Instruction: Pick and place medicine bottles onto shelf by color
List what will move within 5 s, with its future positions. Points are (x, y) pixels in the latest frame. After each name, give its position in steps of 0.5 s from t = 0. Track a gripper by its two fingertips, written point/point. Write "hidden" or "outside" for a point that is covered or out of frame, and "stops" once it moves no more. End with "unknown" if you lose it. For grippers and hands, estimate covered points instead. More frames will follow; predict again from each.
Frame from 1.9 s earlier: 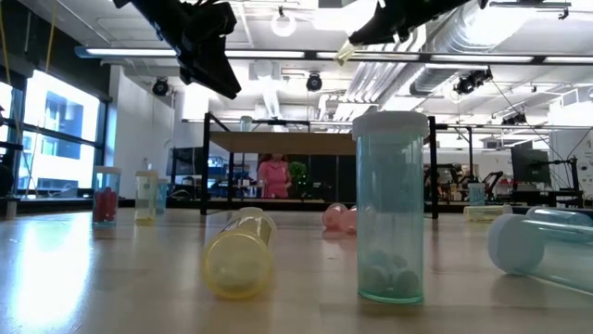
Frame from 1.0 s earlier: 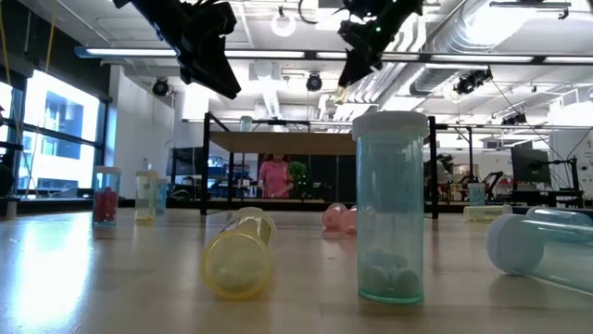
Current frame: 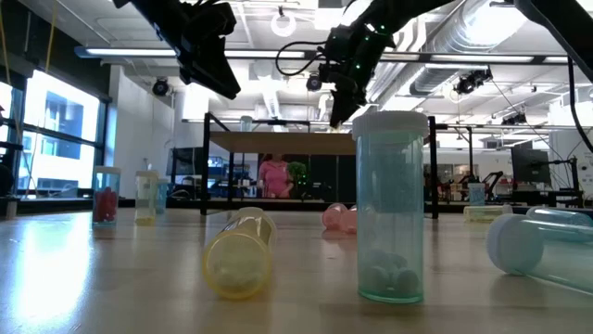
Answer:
robot's left gripper: (234, 97)/(238, 92) (234, 97)/(238, 92) (234, 97)/(238, 92) (234, 97)/(238, 92) (234, 97)/(238, 92) (234, 98)/(238, 93) (234, 98)/(238, 93) (234, 98)/(238, 93) (234, 98)/(237, 93) (231, 100)/(234, 95) (219, 107)/(223, 99)
robot's right gripper: (331, 127)/(333, 128) (332, 127)/(334, 129) (332, 128)/(335, 129) (332, 128)/(334, 129) (333, 132)/(337, 134) (333, 130)/(336, 131) (328, 127)/(332, 128) (329, 128)/(333, 128) (326, 120)/(330, 121) (330, 83)/(334, 86) (351, 59)/(353, 66)

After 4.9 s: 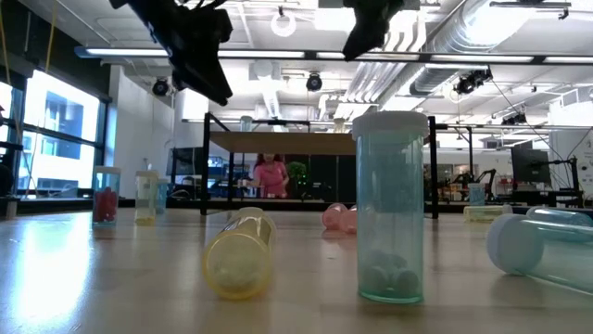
robot's left gripper: (225, 104)/(229, 97) (200, 109)/(200, 100) (179, 130)/(180, 125) (229, 115)/(231, 106) (236, 128)/(239, 122) (237, 127)/(239, 122) (241, 124)/(241, 123) (240, 110)/(240, 107) (225, 113)/(224, 112) (212, 83)/(209, 80) (209, 70)/(207, 66)
robot's right gripper: (344, 55)/(346, 61) (373, 63)/(375, 71) (379, 71)/(380, 81) (387, 89)/(391, 97) (431, 100)/(436, 109) (445, 90)/(452, 99) (392, 59)/(404, 78) (375, 6)/(383, 39) (344, 5)/(364, 34) (340, 95)/(372, 109) (340, 172)/(379, 176)

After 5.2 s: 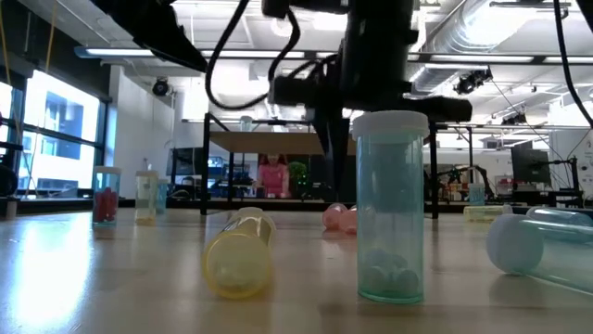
pink pill bottle: (354, 221) (354, 221) (354, 221) (354, 221) (357, 220) (349, 169) (326, 86) (309, 46) (293, 39) (277, 32) (273, 31)
pink pill bottle: (335, 216) (335, 216) (332, 216) (322, 216) stops
robot's left gripper: (209, 70)/(207, 66) (209, 70)/(207, 66) (209, 70)/(207, 66) (209, 70)/(206, 66) (209, 68)/(205, 63) (208, 66)/(202, 58) (220, 40)/(214, 29) (242, 62)/(237, 53) (257, 38)/(251, 26) (267, 30)/(264, 18) (267, 33)/(265, 22)
robot's right gripper: (339, 195)/(380, 197) (336, 227)/(377, 227) (343, 233)/(368, 233) (350, 234)/(369, 234) (358, 236)/(376, 235) (351, 180)/(368, 181) (330, 88)/(341, 90) (311, 52)/(315, 53) (293, 35)/(295, 39) (288, 43)/(289, 47) (286, 44)/(288, 48)

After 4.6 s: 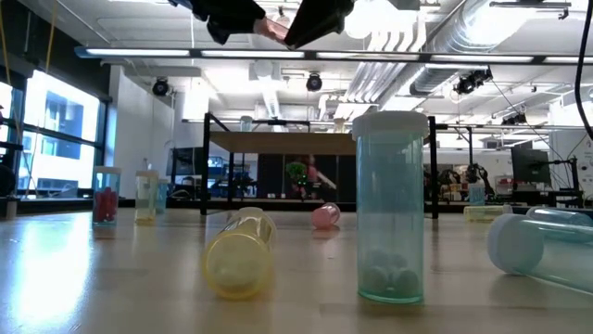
pink pill bottle: (274, 31) (273, 31) (272, 31) (271, 32) (269, 37) (269, 49) (273, 56) (278, 69) (286, 102) (287, 120) (284, 123)
robot's left gripper: (267, 28)/(265, 16) (267, 33)/(265, 22) (265, 34)/(263, 25) (265, 33)/(264, 26) (263, 37)/(262, 31) (262, 36)/(262, 33) (265, 32)/(267, 30) (273, 66)/(275, 65) (281, 99)/(282, 98) (282, 117)/(284, 116) (281, 119)/(282, 118)
robot's right gripper: (288, 45)/(289, 48) (286, 43)/(288, 48) (284, 44)/(286, 48) (284, 42)/(285, 47) (285, 42)/(289, 49) (316, 12)/(320, 18) (347, 24)/(353, 28) (355, 40)/(362, 43) stops

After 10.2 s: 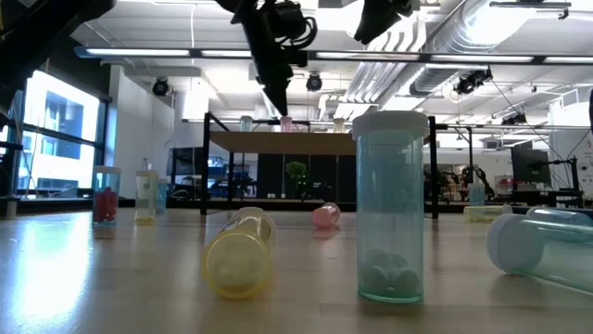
robot's left gripper: (282, 113)/(284, 114) (277, 90)/(279, 86) (282, 112)/(282, 105) (293, 127)/(291, 119) (284, 120)/(281, 109) (282, 106)/(276, 94) (273, 98)/(265, 83) (248, 102)/(241, 92) (248, 87)/(241, 75) (234, 93)/(228, 82) (234, 92)/(227, 80)
robot's right gripper: (356, 41)/(363, 45) (366, 52)/(370, 56) (399, 85)/(401, 90) (427, 119)/(420, 126) (419, 82)/(405, 99) (421, 35)/(405, 64) outside/(437, 22) (495, 17)/(493, 74) (577, 39)/(574, 97) (567, 171)/(588, 198) outside

